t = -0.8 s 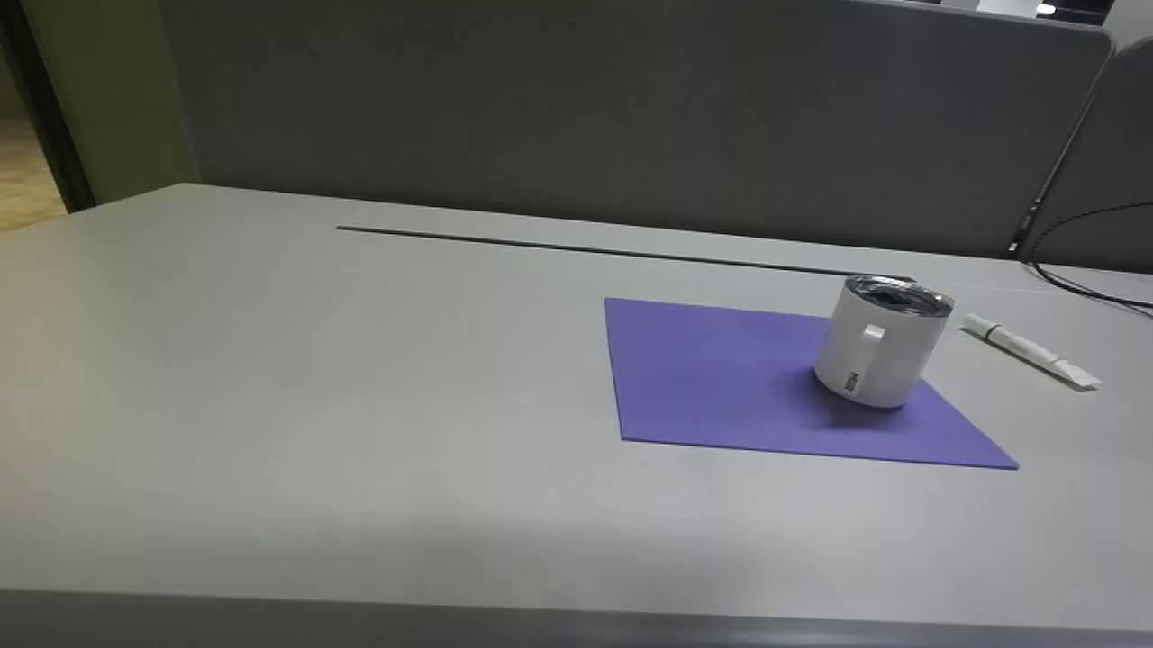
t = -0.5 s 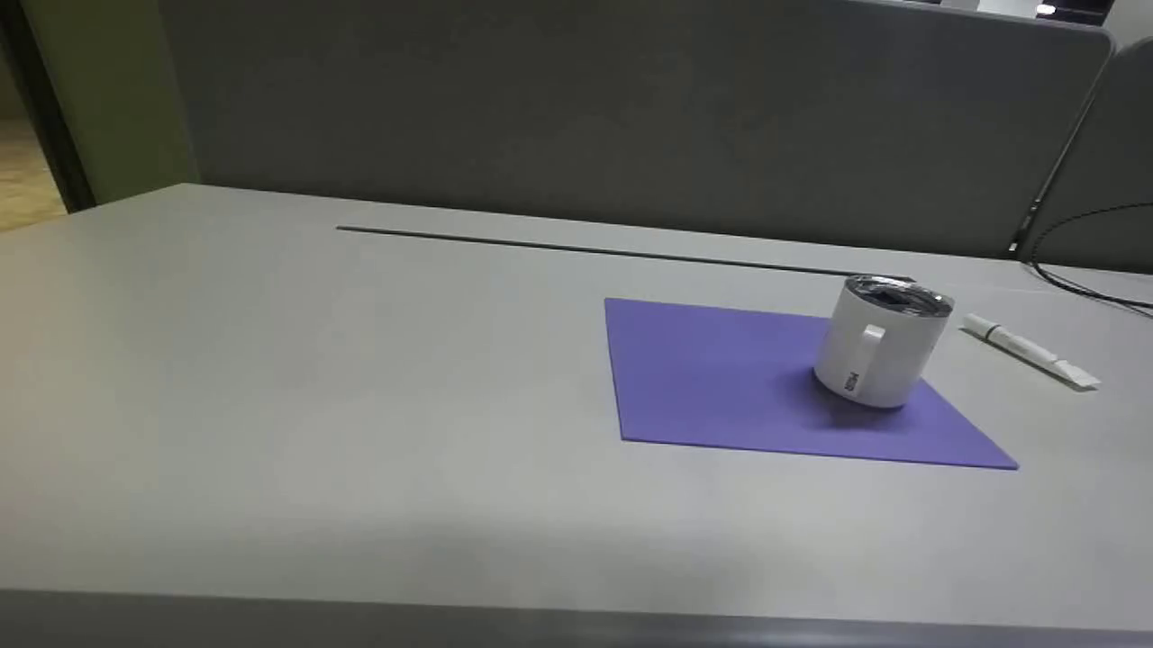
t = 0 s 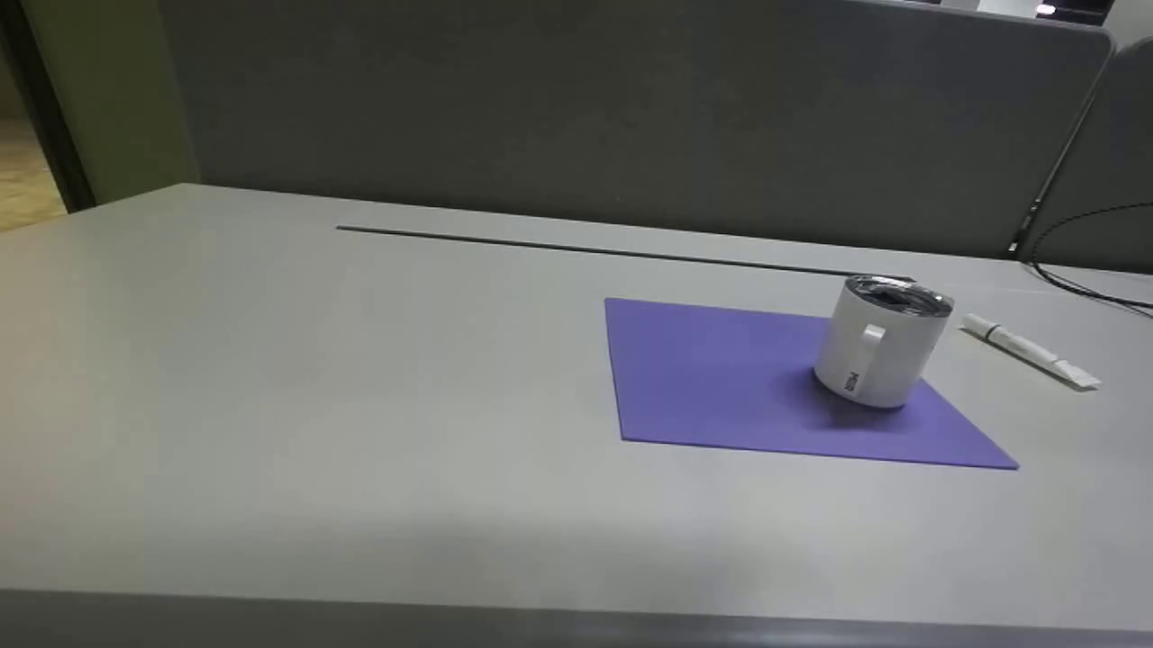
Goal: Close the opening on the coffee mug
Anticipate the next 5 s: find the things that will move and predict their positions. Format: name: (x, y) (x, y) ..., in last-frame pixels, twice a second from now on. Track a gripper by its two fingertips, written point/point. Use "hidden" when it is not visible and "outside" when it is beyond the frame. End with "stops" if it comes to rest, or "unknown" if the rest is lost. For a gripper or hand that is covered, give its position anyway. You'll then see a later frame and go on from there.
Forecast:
black two-finger gripper: outside (975, 13)/(991, 14) (974, 110)/(992, 112) (967, 182)/(986, 184) (951, 206)/(967, 210) (936, 252)/(949, 256) (914, 283)/(927, 287) (896, 295)/(909, 299) (880, 296)/(893, 299) (879, 285)/(891, 288) (883, 230)/(905, 233)

